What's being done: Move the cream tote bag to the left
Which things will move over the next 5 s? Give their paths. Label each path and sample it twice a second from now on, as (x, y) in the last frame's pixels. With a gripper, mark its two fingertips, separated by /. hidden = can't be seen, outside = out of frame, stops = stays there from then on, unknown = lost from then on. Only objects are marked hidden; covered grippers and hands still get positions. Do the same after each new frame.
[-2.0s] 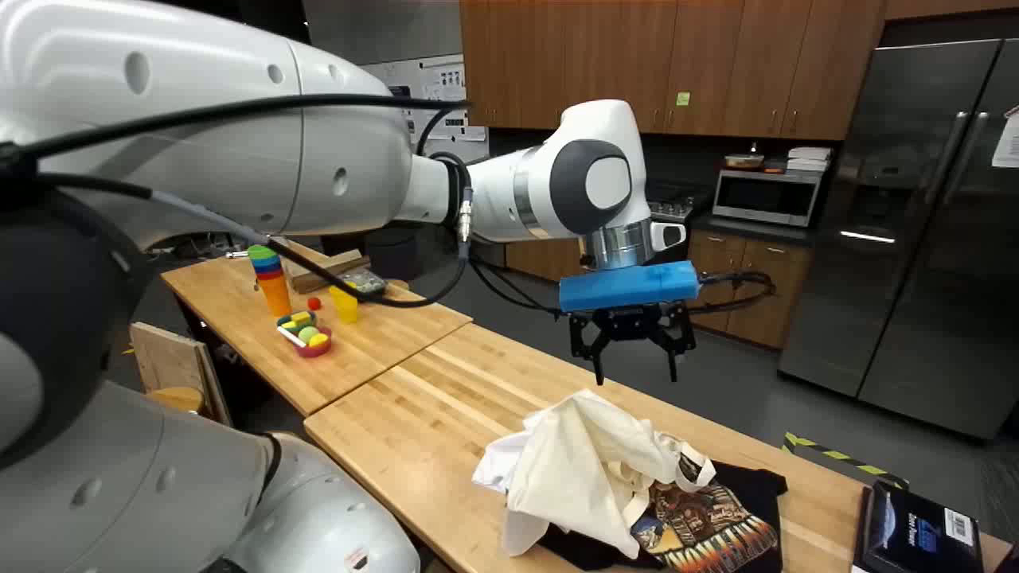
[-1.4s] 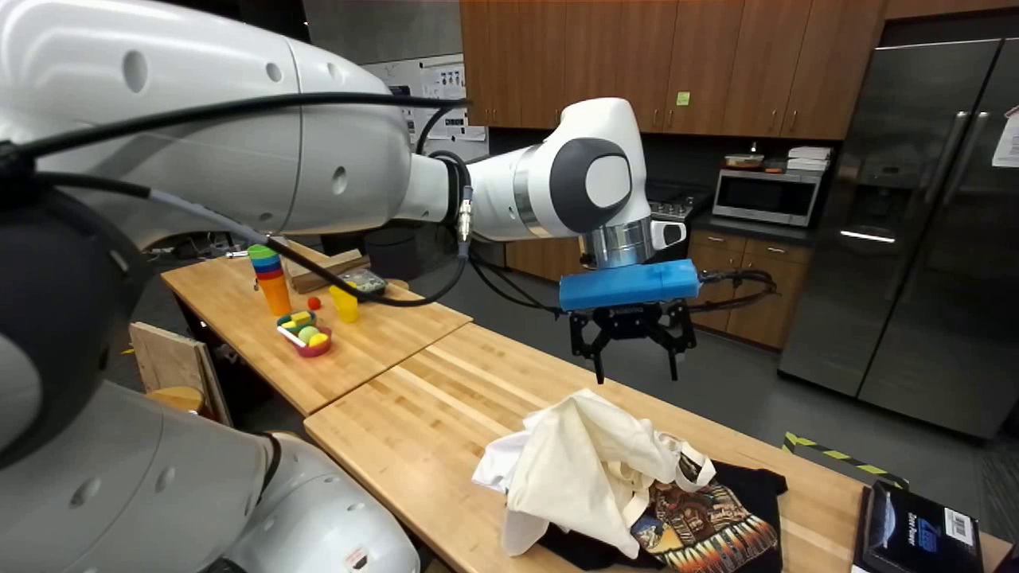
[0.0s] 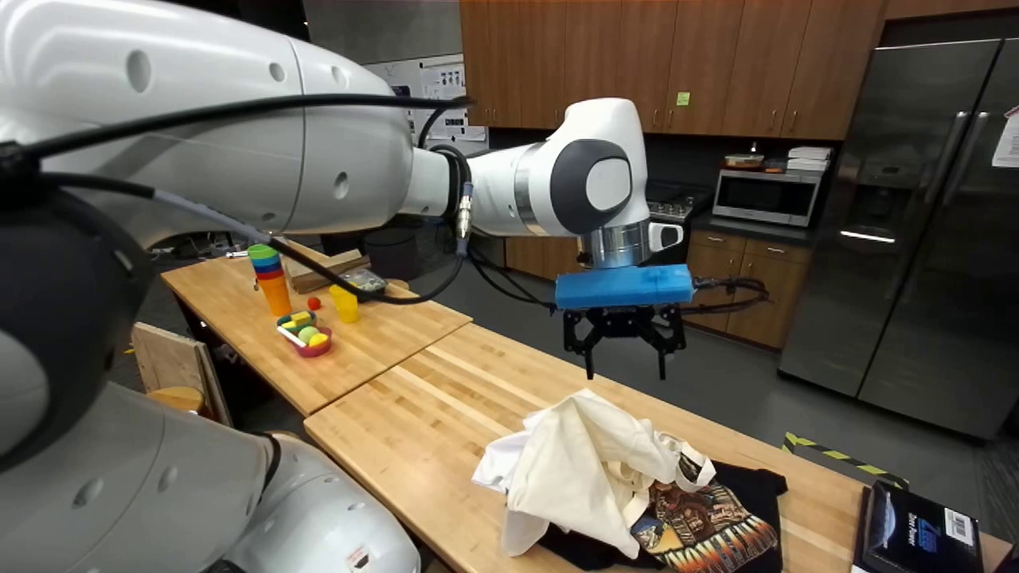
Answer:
gripper: (661, 379)/(596, 379) (614, 347)/(559, 334) (617, 348)/(562, 334) (609, 389)/(554, 364) (610, 477)/(546, 451) (597, 462)/(540, 457) (596, 445)/(543, 441) (573, 377)/(522, 377) (588, 398)/(533, 395) (604, 422)/(549, 423) (594, 409)/(544, 416)

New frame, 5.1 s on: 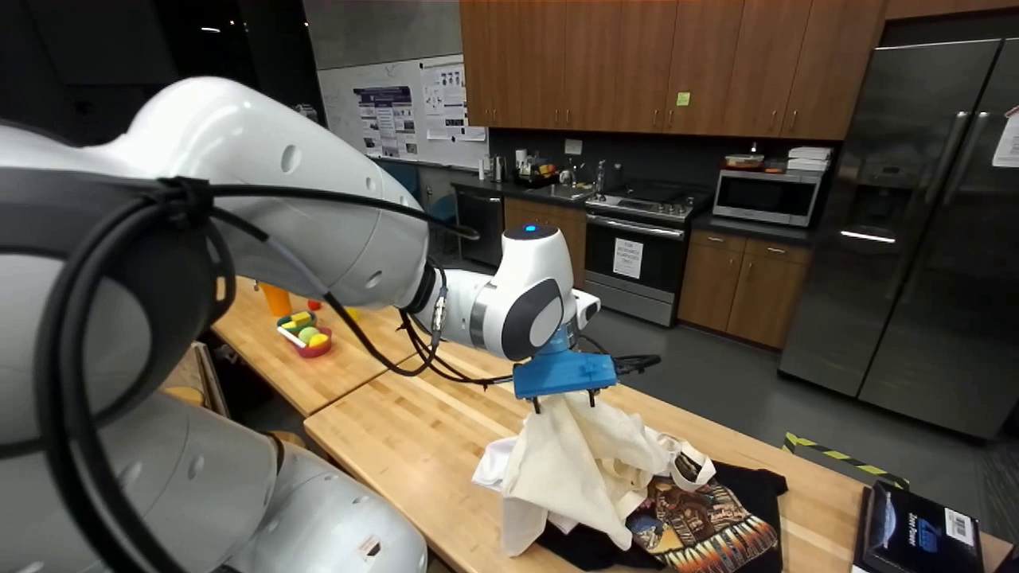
cream tote bag: (584, 470) (584, 470) (584, 470) (580, 472) (564, 462) (522, 417) (488, 383) (473, 383) (460, 383) stops
gripper: (590, 405)/(541, 411) (583, 395)/(536, 388) (595, 415)/(554, 395) (569, 443)/(548, 429) (535, 421)/(533, 420) (498, 363)/(496, 363) (448, 327)/(446, 327) (443, 319)/(441, 319) (443, 330)/(436, 333) (444, 325)/(434, 330) (445, 320)/(418, 328)

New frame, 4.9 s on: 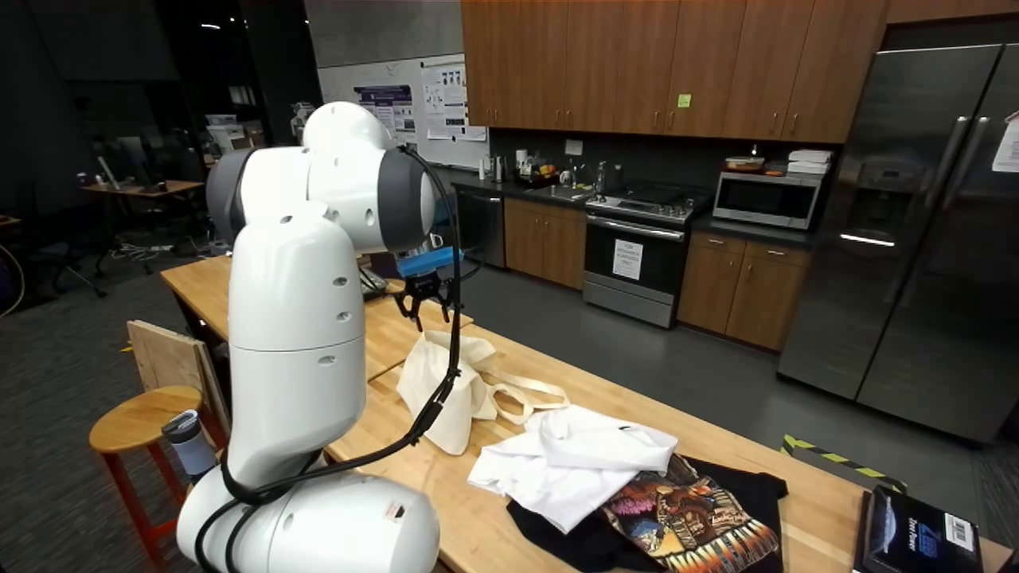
cream tote bag: (457, 388) (457, 388) (457, 388) (457, 388) (457, 388) (457, 388) (457, 388) (457, 388) (452, 383) (435, 359) (417, 353)
gripper: (446, 322)/(423, 330) (431, 309)/(397, 310) (433, 324)/(401, 324) (413, 287)/(380, 296) (412, 299)/(378, 309) (444, 314)/(411, 322) (458, 328)/(426, 331) (451, 337)/(429, 337) (437, 328)/(434, 327) (423, 298)/(422, 298) (409, 269)/(409, 269)

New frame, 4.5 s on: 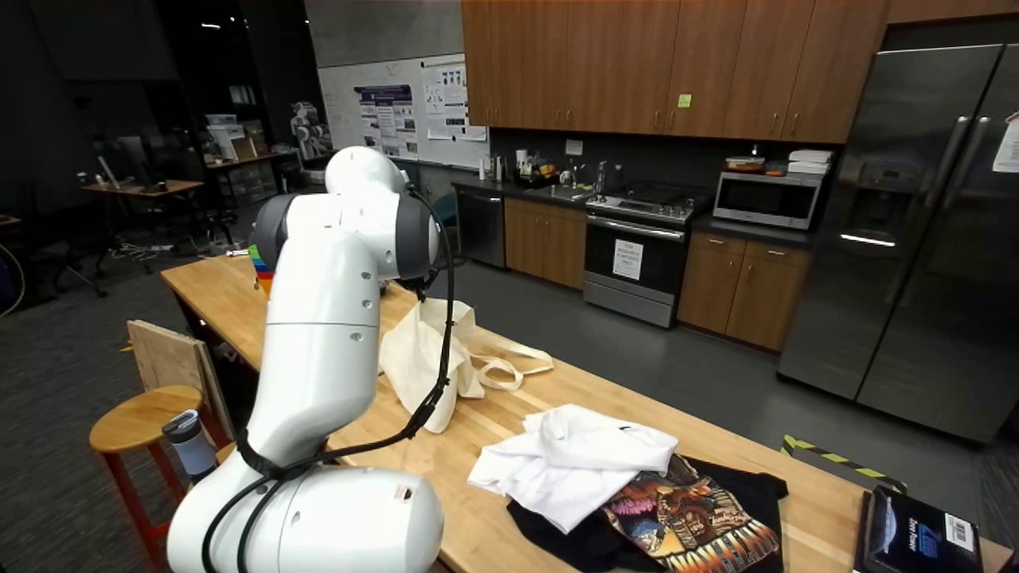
cream tote bag: (436, 360) (419, 353) (401, 347) (388, 344) (394, 352) (399, 365) (400, 374) stops
gripper: (423, 300)/(423, 300) (412, 270)/(411, 270) (369, 278)/(369, 278) (349, 296)/(348, 296) (346, 295)/(346, 295) (364, 300)/(356, 301) (371, 305)/(357, 306) (415, 281)/(387, 291) (410, 273)/(381, 282) stops

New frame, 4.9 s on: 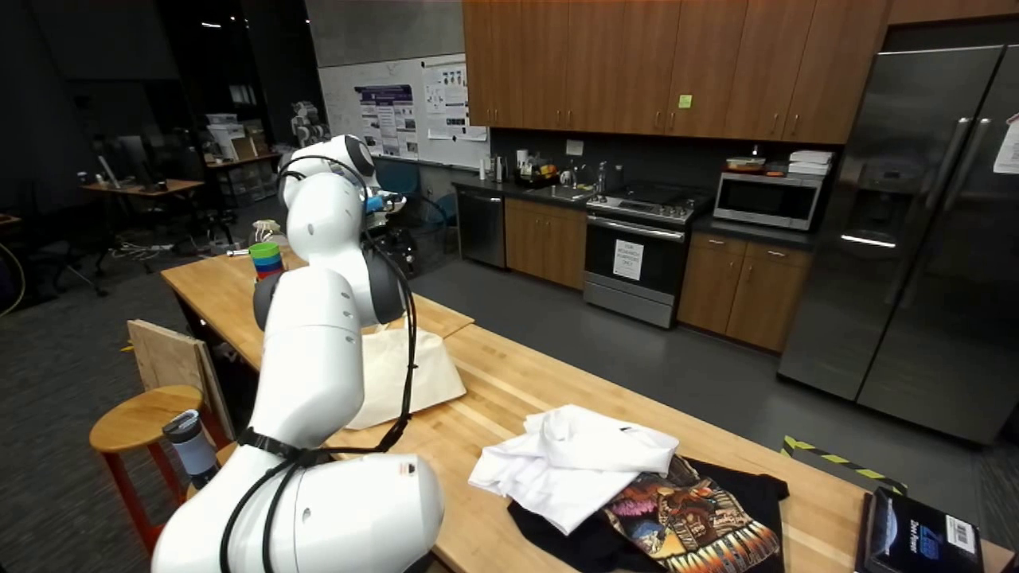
gripper: (410, 273)/(379, 285) (421, 245)/(384, 262) (427, 234)/(386, 249) (446, 225)/(410, 242) (482, 224)/(440, 241) (508, 242)/(465, 251) (507, 245)/(465, 254) (503, 263)/(468, 263) (512, 265)/(486, 256) (545, 261)/(522, 253) (546, 263)/(524, 253)

